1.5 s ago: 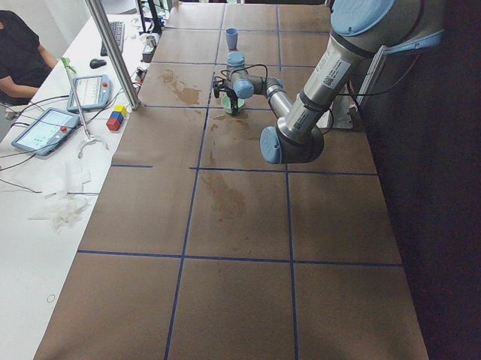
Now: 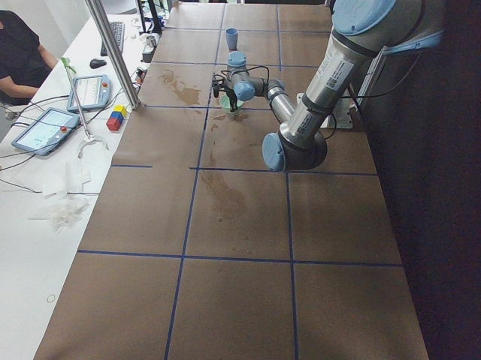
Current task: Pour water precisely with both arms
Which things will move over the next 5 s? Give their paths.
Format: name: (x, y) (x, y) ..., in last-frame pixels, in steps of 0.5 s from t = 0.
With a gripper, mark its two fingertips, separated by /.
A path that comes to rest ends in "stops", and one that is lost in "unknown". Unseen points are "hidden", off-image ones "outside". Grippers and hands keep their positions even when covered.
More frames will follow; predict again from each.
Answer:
light green bowl: (231, 103) (227, 117) (224, 132) (222, 146) hidden hidden hidden hidden hidden hidden hidden
robot's left gripper: (233, 112)/(233, 111) (230, 116)/(230, 115) (227, 137)/(227, 136) (225, 161)/(225, 160) (224, 188)/(224, 187) (228, 209)/(228, 208) (230, 214)/(230, 214) (223, 220)/(224, 211) (210, 230)/(214, 207) (200, 248)/(207, 225) (200, 243)/(206, 218)

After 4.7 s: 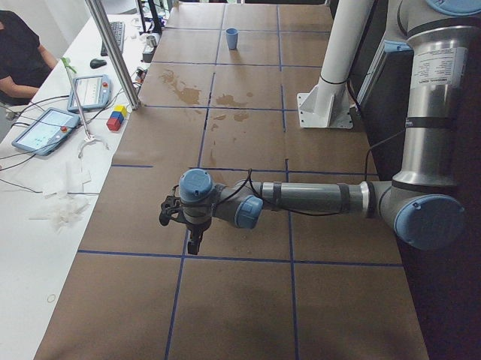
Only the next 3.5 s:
robot's left gripper: (197, 250)/(204, 225) (208, 238)/(212, 213) (224, 239)/(225, 213) (226, 242)/(226, 216) stops

